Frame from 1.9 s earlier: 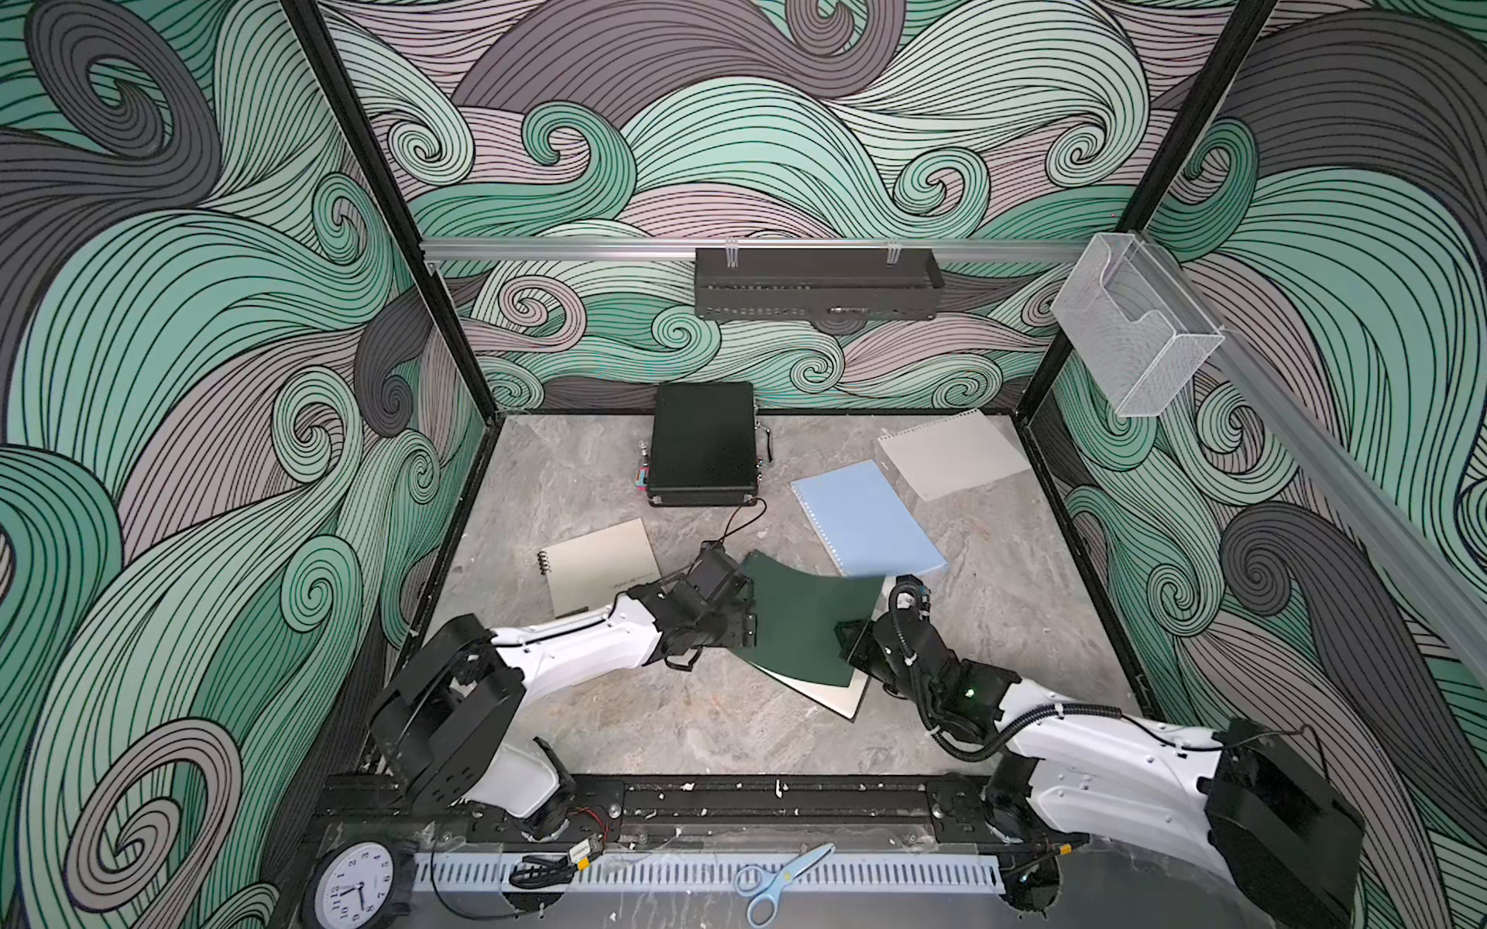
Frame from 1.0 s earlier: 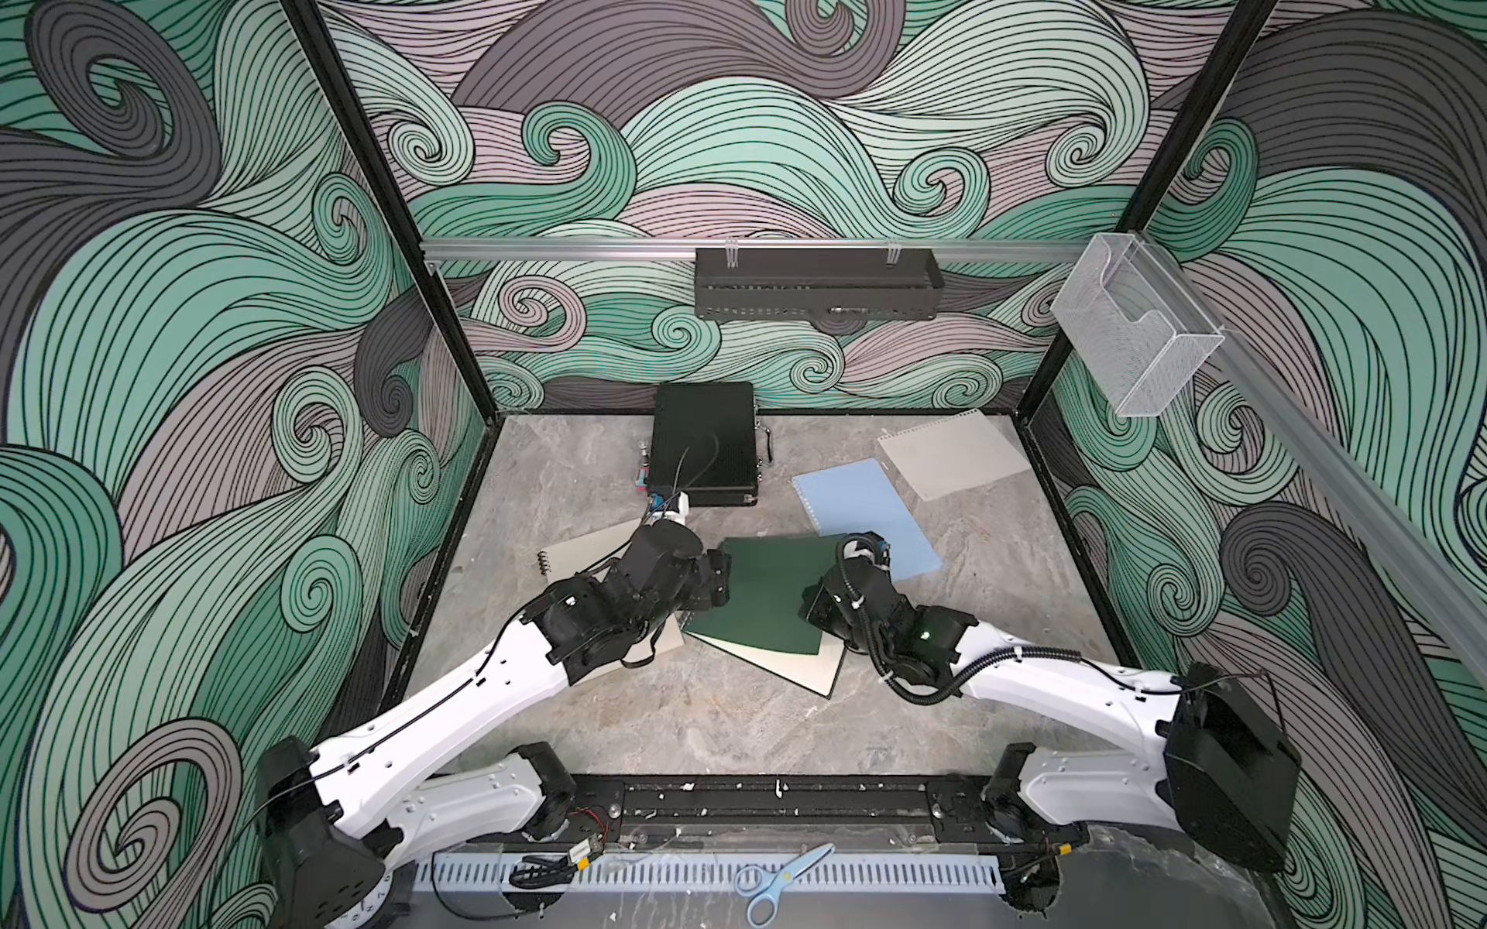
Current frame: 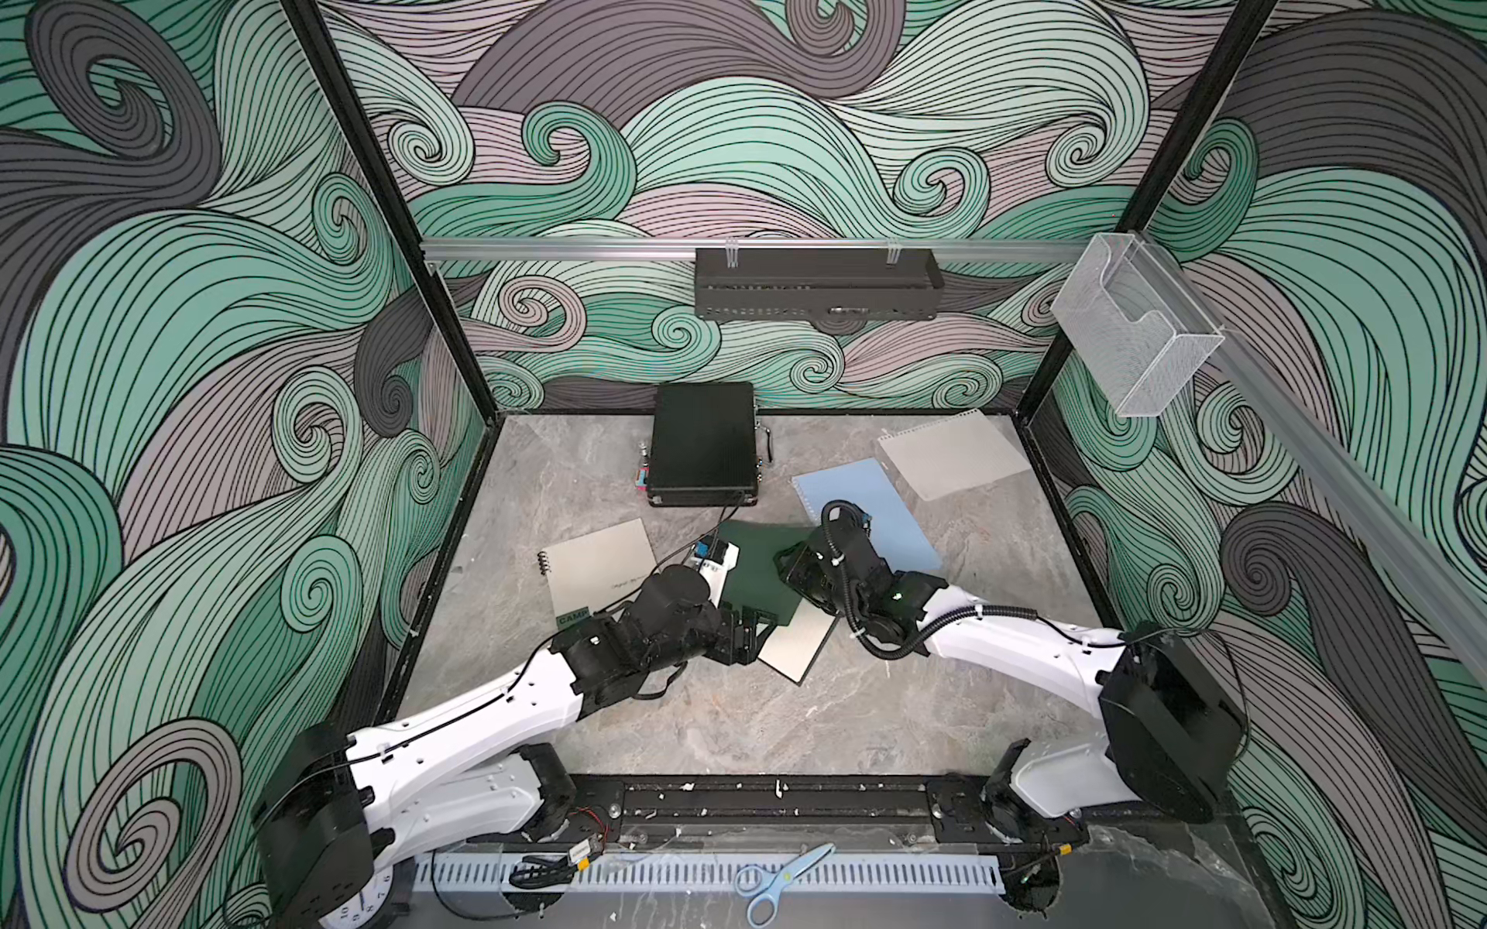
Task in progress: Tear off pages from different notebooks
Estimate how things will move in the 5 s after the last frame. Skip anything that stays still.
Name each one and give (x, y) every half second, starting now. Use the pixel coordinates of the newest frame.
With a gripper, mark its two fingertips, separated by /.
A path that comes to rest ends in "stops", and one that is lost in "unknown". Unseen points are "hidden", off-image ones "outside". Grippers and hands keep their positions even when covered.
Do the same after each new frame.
robot's left gripper: (733, 607)/(775, 619) (732, 598)/(775, 611) (737, 594)/(781, 608) (740, 595)/(784, 612) (753, 593)/(799, 612) (757, 596)/(796, 611) (764, 596)/(773, 600) (745, 594)/(771, 602) (738, 596)/(761, 602) (745, 594)/(747, 594) (711, 577)/(713, 577)
robot's right gripper: (776, 556)/(790, 567) (787, 548)/(801, 561) (792, 539)/(805, 552) (796, 533)/(807, 543) (792, 544)/(793, 545) (776, 545)/(777, 546) (775, 547)/(776, 547) (775, 546)/(775, 547) (774, 544)/(775, 544) (776, 532)/(795, 552) (828, 566)/(855, 587)

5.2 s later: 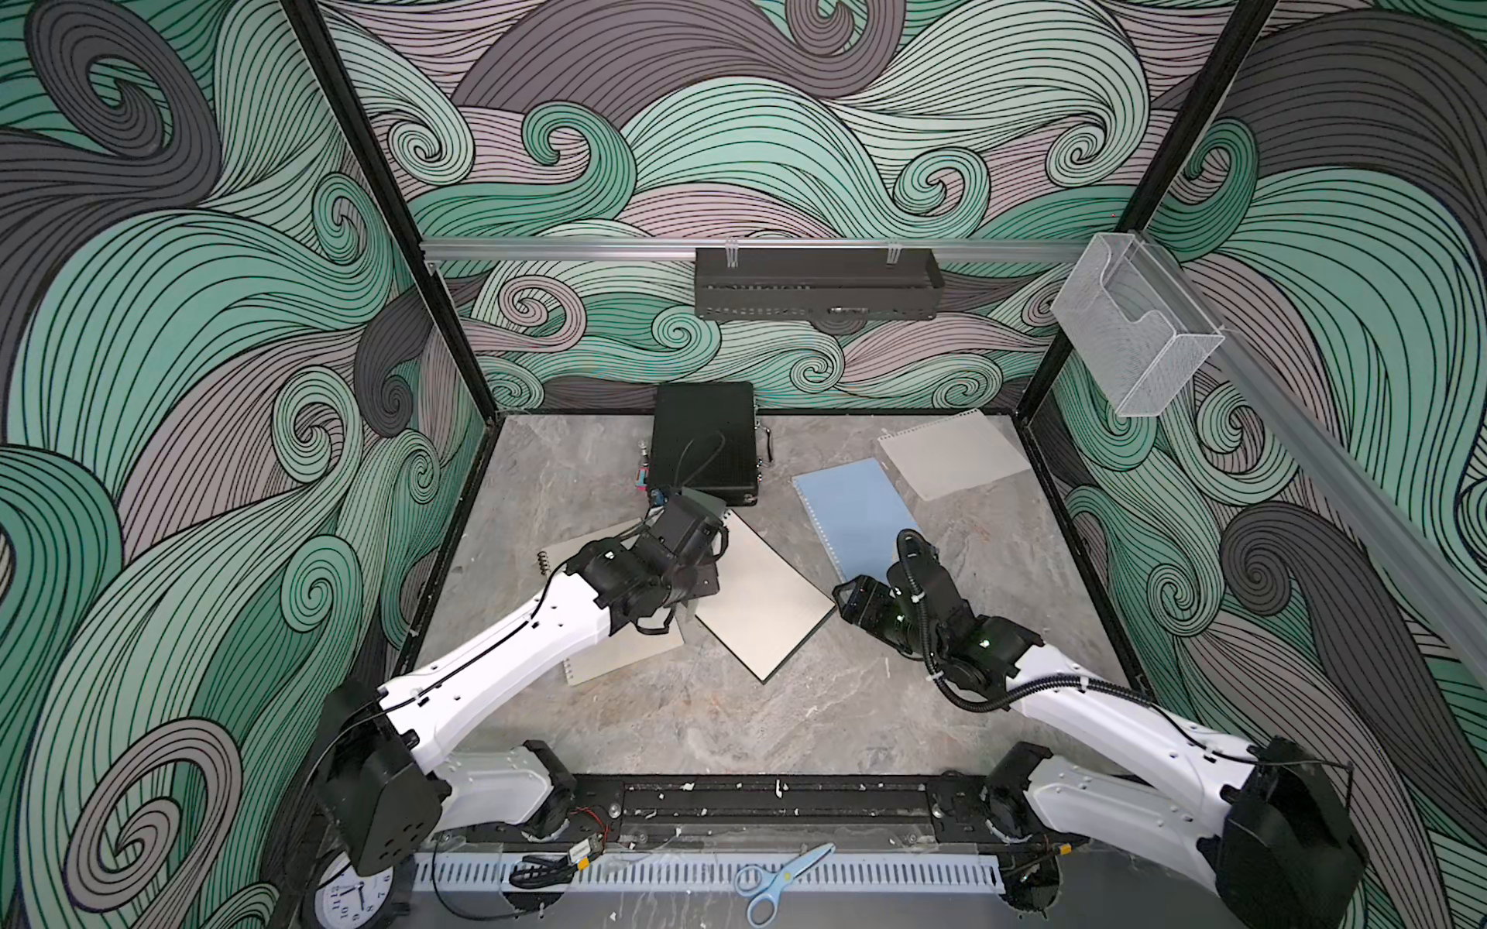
robot's left gripper: (696, 571)/(698, 570) (680, 543)/(682, 542) (690, 575)/(691, 574) (663, 566)/(665, 565) stops
robot's right gripper: (835, 591)/(866, 609) (850, 626)/(885, 644) (858, 631)/(895, 647) (849, 637)/(867, 642) (838, 648)/(847, 650) (830, 647)/(835, 648) (828, 645)/(828, 645) (823, 642)/(824, 642) (811, 634)/(812, 634) (819, 631)/(832, 635) (819, 635)/(830, 639)

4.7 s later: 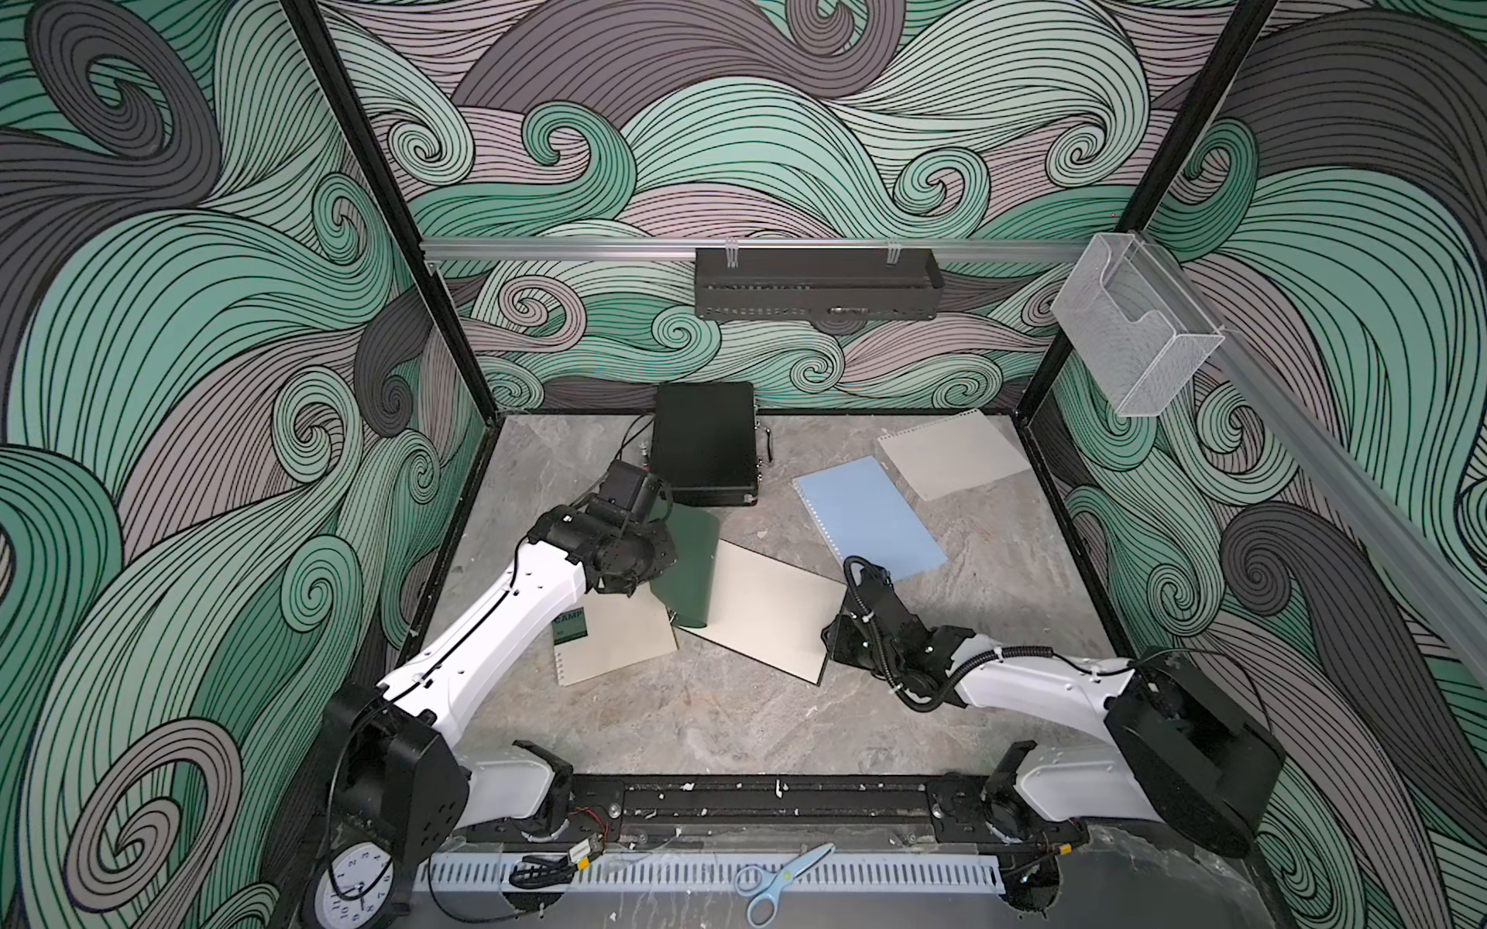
robot's left gripper: (659, 562)/(660, 562) (659, 562)/(660, 562) (659, 563)/(661, 563) (659, 563)/(661, 563) (659, 563)/(661, 563) (659, 563)/(661, 563) (659, 563)/(661, 563) (668, 570)/(670, 569) (693, 555)/(694, 554) (684, 569)/(686, 569) (677, 562)/(678, 561)
robot's right gripper: (823, 634)/(836, 638) (819, 636)/(823, 637) (814, 636)/(816, 636) (803, 629)/(805, 630) (799, 630)/(805, 631) (788, 629)/(797, 632) (791, 634)/(798, 636) (811, 631)/(823, 636) (822, 601)/(833, 608) (830, 611)/(843, 616) (825, 615)/(834, 616)

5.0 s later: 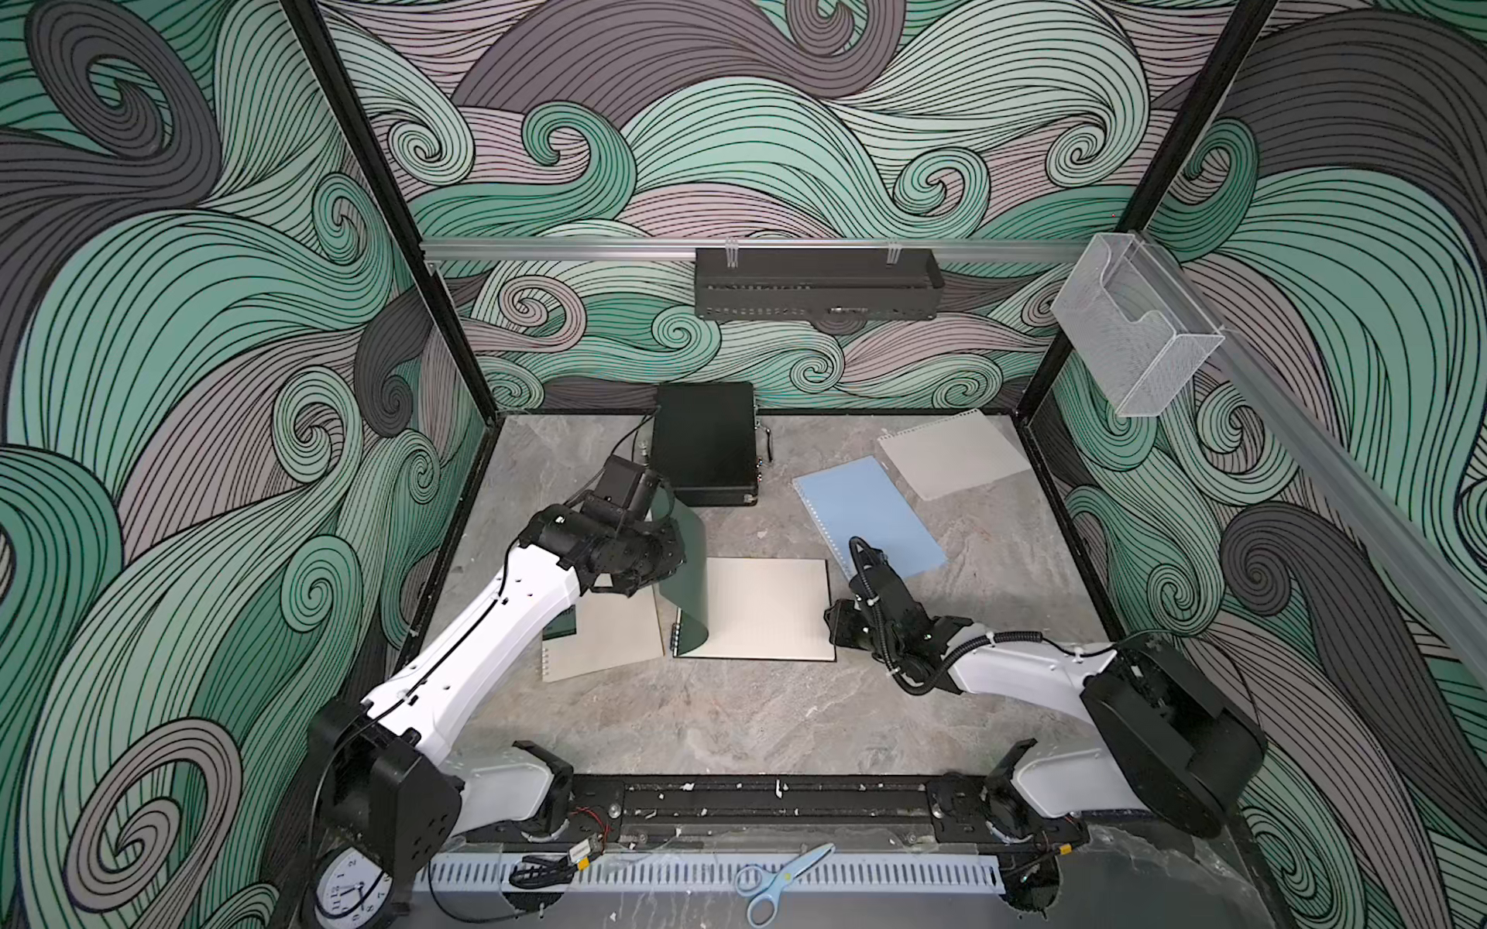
green spiral notebook: (737, 592) (737, 592) (737, 592) (737, 592) (737, 592) (732, 590) (730, 588) (721, 586) (706, 587) stops
robot's right gripper: (825, 615)/(834, 616) (823, 622)/(832, 623) (822, 621)/(829, 621) (822, 619)/(826, 619) (819, 616)/(824, 616) (810, 622)/(814, 622) (793, 624)/(795, 624) (778, 620)/(784, 621) (743, 616)/(749, 616) (716, 625)/(744, 619) (709, 652)/(738, 632)

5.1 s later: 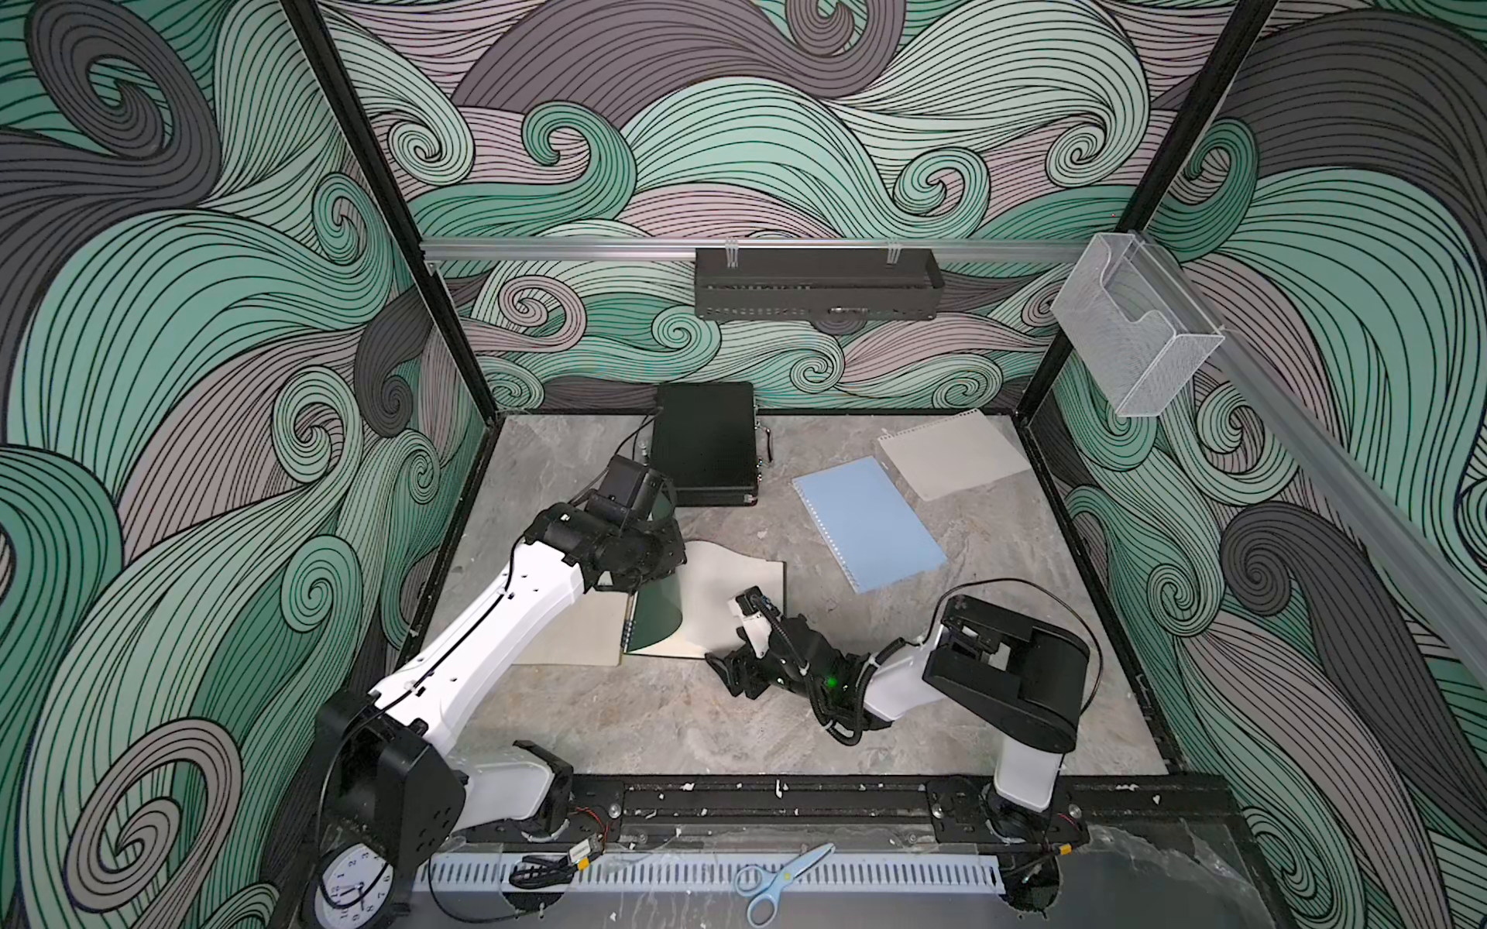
robot's right gripper: (707, 658)/(736, 635) (701, 659)/(732, 634) (701, 652)/(732, 632) (708, 643)/(737, 630) (715, 635)/(738, 628) (717, 623)/(745, 617) (709, 593)/(753, 592) (686, 573)/(725, 576) (690, 566)/(714, 571) (695, 560)/(712, 570) (692, 539)/(703, 548)

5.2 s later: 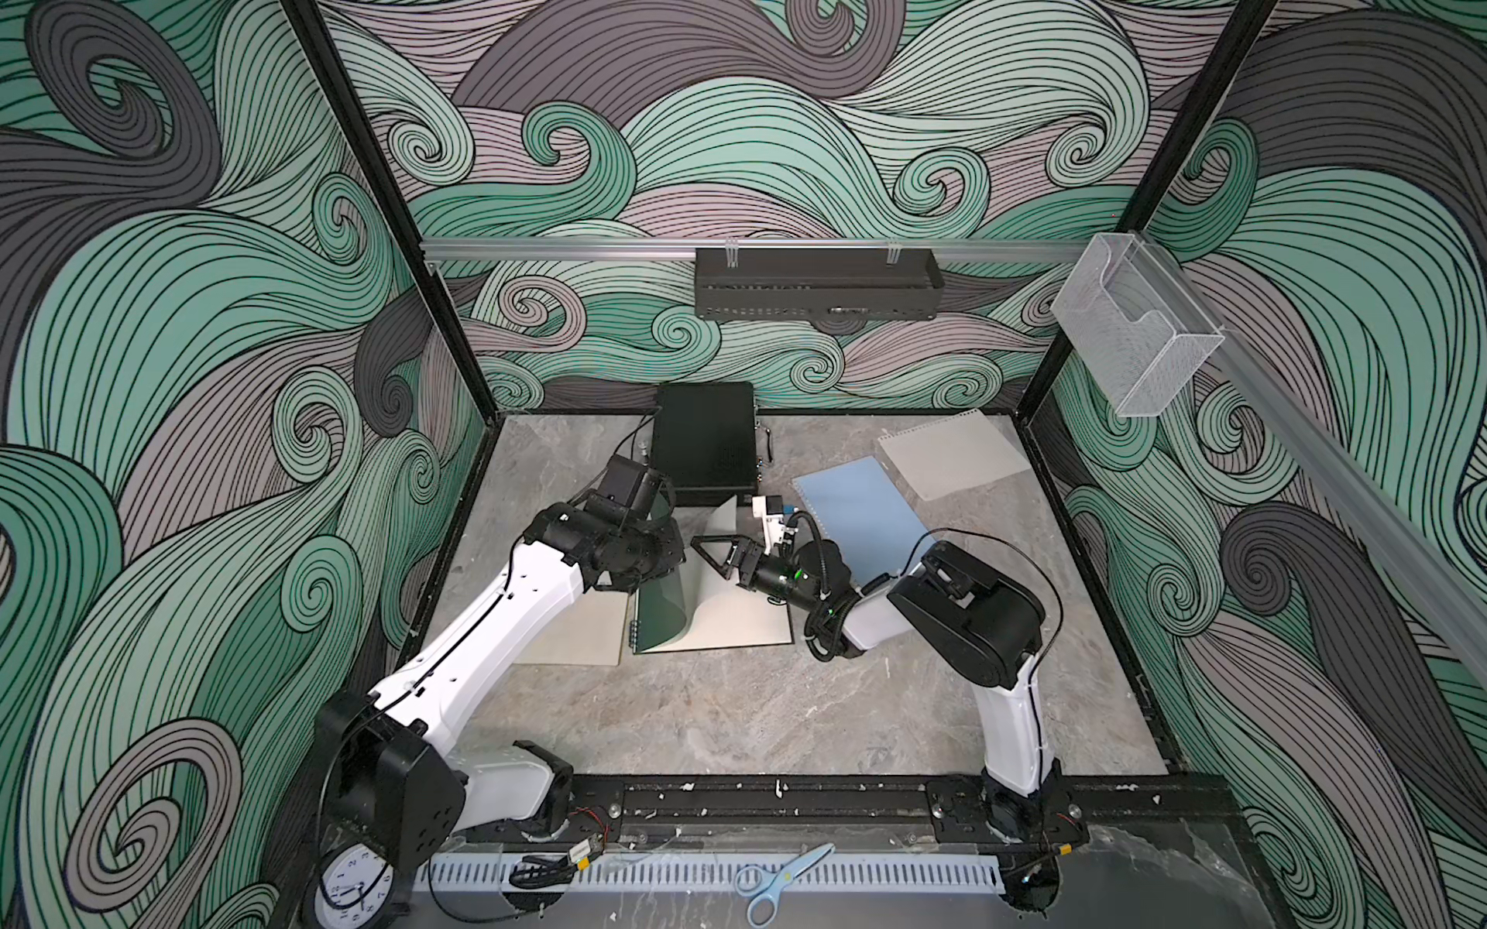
green spiral notebook: (699, 588) (699, 588) (699, 588) (699, 588) (706, 586) (718, 587) (728, 598) (756, 617) (792, 638) (790, 615) (782, 586)
light blue notebook: (867, 523) (867, 523) (867, 523) (867, 523) (867, 523) (867, 523) (871, 519) (886, 511) stops
robot's left gripper: (675, 561)/(676, 560) (675, 561)/(676, 560) (671, 559)/(673, 558) (656, 554)/(658, 553) (630, 558)/(631, 557) (583, 568)/(584, 567) (569, 579)/(570, 578) (550, 590)/(551, 589) (610, 623)/(650, 588) (624, 643)/(661, 612) (646, 662)/(680, 628)
robot's right gripper: (694, 540)/(706, 549) (714, 540)/(728, 559) (723, 558)/(741, 572) (739, 565)/(756, 575) (762, 578)/(763, 578) (814, 591)/(815, 591) (846, 590)/(847, 590) (887, 599)/(888, 599) (832, 558)/(833, 558) (806, 529)/(807, 530) (811, 503)/(812, 504)

